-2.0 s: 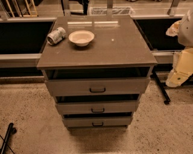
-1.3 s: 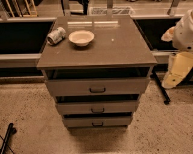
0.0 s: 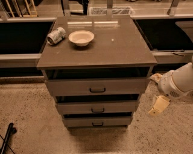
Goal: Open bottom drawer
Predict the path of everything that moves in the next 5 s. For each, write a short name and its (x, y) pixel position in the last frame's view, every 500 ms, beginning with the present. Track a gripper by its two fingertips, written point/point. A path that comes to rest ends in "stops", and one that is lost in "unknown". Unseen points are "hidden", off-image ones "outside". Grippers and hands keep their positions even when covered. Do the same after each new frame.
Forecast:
robot gripper with yellow fingers: (150, 78)/(149, 113) (147, 82)/(146, 117) (145, 93)/(142, 125) (141, 96)/(140, 128) (137, 99)/(138, 130) (133, 104)/(135, 134) (129, 111)/(131, 140) (127, 115)/(132, 142) (125, 115)/(129, 142) (123, 116)/(126, 142) (121, 116)/(124, 142)

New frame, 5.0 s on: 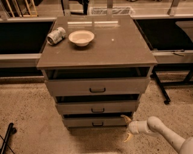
grey drawer with black handle: (97, 121) (97, 121) (97, 121) (97, 121) (97, 121) (97, 122) (97, 123) (97, 125) stops
robot gripper with yellow fingers: (121, 116)/(124, 142) (119, 116)/(124, 141) (120, 116)/(124, 138) (121, 115)/(124, 134) (123, 113)/(125, 130) (122, 116)/(124, 129) (122, 119)/(123, 129) (121, 120)/(123, 132) (122, 115)/(125, 136) (122, 113)/(126, 137) (123, 116)/(127, 138)

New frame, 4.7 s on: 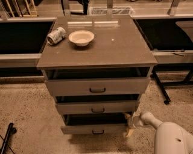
grey drawer with black handle: (97, 125) (97, 125) (97, 126) (98, 127) (98, 130) (98, 130) (98, 130) (98, 130) (98, 130) (98, 131) (98, 132)
robot gripper with yellow fingers: (122, 113)/(126, 137) (124, 118)/(127, 138) (125, 122)/(127, 140) (125, 128)/(127, 143) (125, 130)/(128, 148) (125, 126)/(130, 150) (123, 126)/(130, 152) (120, 129)/(128, 153) (120, 132)/(125, 152) (120, 134)/(124, 150) (120, 137)/(123, 149)

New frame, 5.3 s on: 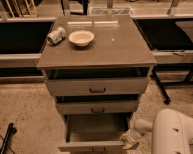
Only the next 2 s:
robot gripper with yellow fingers: (120, 139)/(122, 148) (120, 136)/(124, 150) (120, 133)/(126, 153) (119, 131)/(132, 153) (120, 132)/(137, 153)

